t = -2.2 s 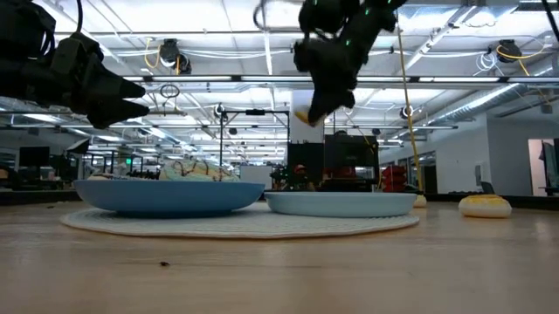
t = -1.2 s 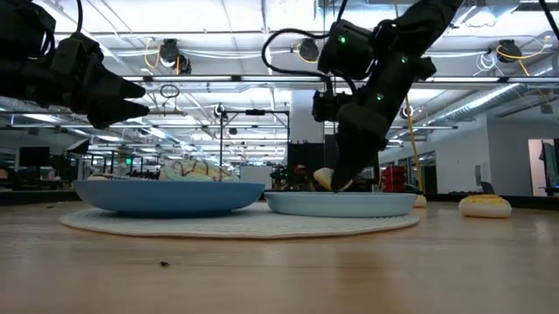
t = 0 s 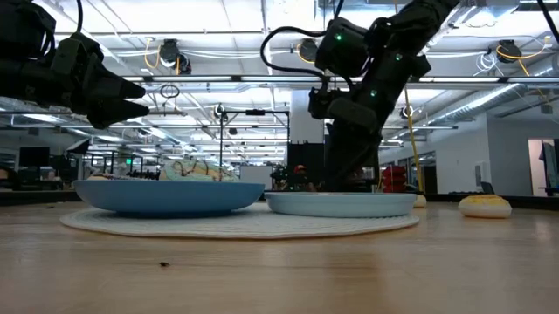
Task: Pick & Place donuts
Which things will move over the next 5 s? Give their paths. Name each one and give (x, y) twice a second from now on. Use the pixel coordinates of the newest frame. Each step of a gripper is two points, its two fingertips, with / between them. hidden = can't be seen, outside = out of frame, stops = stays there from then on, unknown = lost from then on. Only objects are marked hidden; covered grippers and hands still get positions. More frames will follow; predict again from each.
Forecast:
small yellow-iced donut: (412, 201) (412, 201) (412, 201) (412, 201) (412, 201) (412, 201) (411, 201) (385, 156) (348, 68) (323, 39) (346, 117)
robot's right gripper: (333, 176)/(339, 177) (383, 158)/(388, 154) (399, 179)/(408, 175) (401, 183)/(410, 181) (403, 186)/(414, 185) (405, 194)/(413, 191) (408, 192)/(408, 192) (387, 148)/(387, 148) (351, 61)/(351, 61) (321, 3)/(321, 3) (356, 127)/(356, 127)

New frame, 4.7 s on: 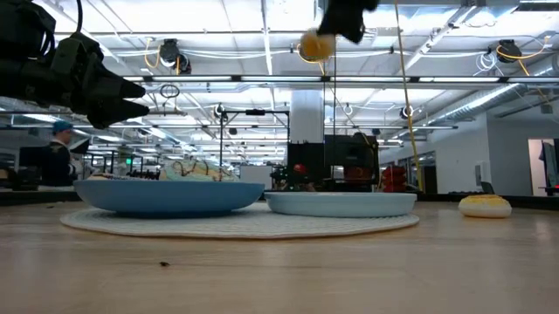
small yellow-iced donut: (316, 45) (365, 165) (367, 174) (369, 185) (371, 197) stops
small golden donut: (483, 204) (483, 204) (483, 204) (483, 204) (483, 204) (483, 204) (483, 204) (483, 204) (483, 204) (476, 203) (373, 103)
robot's right gripper: (326, 43)/(326, 43) (371, 156)/(371, 156) (374, 169)/(374, 169) (374, 169)/(372, 169) (425, 153)/(420, 152) (459, 166)/(459, 162) (468, 180)/(473, 177) (472, 180)/(478, 179) (478, 196)/(483, 194) (473, 193)/(473, 193) (370, 105)/(370, 105)

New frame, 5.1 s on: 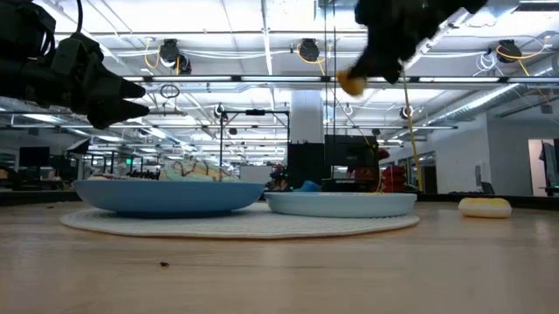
small golden donut: (351, 82) (360, 148) (366, 179) (369, 184) (364, 182) (365, 181) (349, 169) (333, 157) (333, 140) (338, 122) (348, 147)
robot's right gripper: (352, 78)/(352, 78) (358, 135)/(358, 135) (371, 185)/(371, 185) (374, 181)/(373, 180) (368, 173)/(367, 174) (370, 169)/(373, 177) (366, 169)/(371, 176) (341, 133)/(341, 150) (347, 126)/(347, 145) (352, 138)/(352, 138) (365, 146)/(358, 144)

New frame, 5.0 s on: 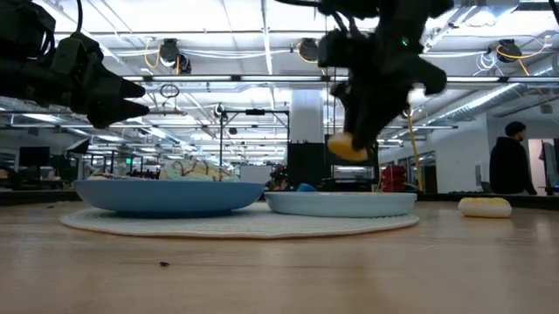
small golden donut: (348, 147) (353, 156) (361, 151) (359, 149) (358, 147) (369, 168) (383, 188) (394, 183) (372, 128) (375, 133) (359, 66)
pale blue plate: (341, 204) (341, 204) (341, 204) (342, 204) (344, 203) (344, 203) (348, 203) (372, 203) (382, 202) stops
blue shallow bowl: (169, 197) (169, 197) (169, 197) (174, 197) (180, 197) stops
green donut with chocolate drizzle: (199, 177) (199, 177) (200, 177) (205, 177) (211, 178) stops
robot's right gripper: (365, 146)/(358, 144) (376, 150)/(364, 160) (374, 163)/(375, 166) (380, 175)/(382, 189) (346, 112)/(348, 137) (365, 145)/(368, 161) (377, 169)/(383, 182) (393, 177)/(402, 184) (380, 135)/(386, 138) (372, 119)/(376, 128) (360, 40)/(353, 56)

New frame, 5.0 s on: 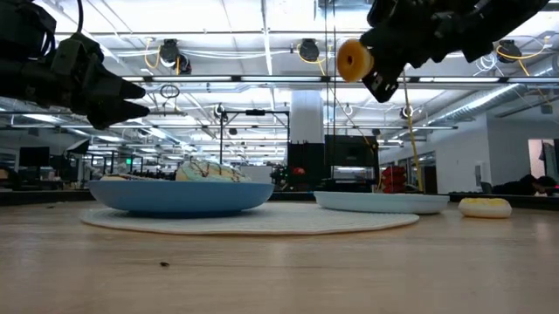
small golden donut: (355, 60) (422, 144) (507, 200) (528, 206) (509, 205) (418, 156) (395, 146) (388, 159) (381, 171) (372, 146) (361, 88)
white donut with yellow drizzle: (485, 208) (485, 208) (485, 208) (485, 208) (483, 208) (447, 208) stops
pale blue plate: (382, 202) (382, 202) (382, 202) (382, 202) (382, 202) (345, 201) stops
robot's left gripper: (152, 111)/(149, 95) (152, 111)/(149, 95) (152, 111)/(149, 95) (152, 111)/(149, 95) (152, 111)/(149, 95) (152, 111)/(149, 95) (152, 111)/(149, 95) (152, 111)/(149, 95) (152, 111)/(149, 95) (152, 111)/(149, 95) (154, 93)/(150, 73)
robot's right gripper: (360, 44)/(354, 57) (403, 129)/(408, 129) (540, 214)/(555, 212) (543, 208)/(557, 208) (484, 182)/(495, 191) (405, 110)/(407, 131) (392, 128)/(396, 140) (399, 139)/(405, 151) (374, 149)/(380, 158) (360, 77)/(358, 94) (362, 65)/(358, 81)

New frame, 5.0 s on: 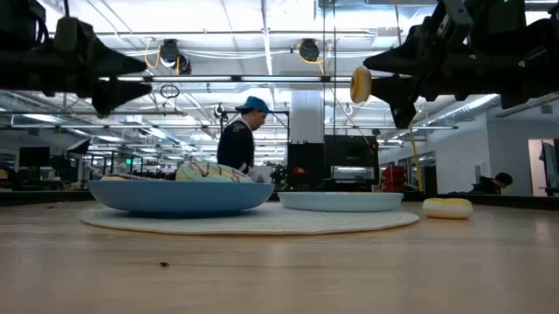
small golden donut: (361, 85) (360, 88) (350, 85) (337, 92) (348, 55) (358, 33) (360, 29) (357, 23) (337, 23) (309, 124) (313, 179)
blue shallow bowl: (182, 197) (182, 197) (182, 197) (182, 197) (182, 197) (182, 197) (182, 197) (182, 197) (182, 197) (183, 195) (189, 188)
robot's left gripper: (154, 90)/(150, 70) (155, 80)/(151, 57) (155, 111)/(164, 93) (183, 92)/(180, 71) (288, 65)/(285, 61) (356, 36)/(349, 15) (359, 39)/(353, 18) (359, 31)/(356, 23) (335, 13)/(333, 11) (310, 124)/(310, 124) (312, 174)/(311, 178)
robot's right gripper: (362, 65)/(358, 81) (361, 71)/(357, 84) (354, 74)/(349, 82) (340, 87)/(335, 91) (359, 39)/(345, 53) (378, 15)/(358, 32) (378, 13)/(357, 31) (378, 12)/(357, 30) (376, 44)/(358, 59) (350, 70)/(344, 80) (352, 61)/(347, 71)

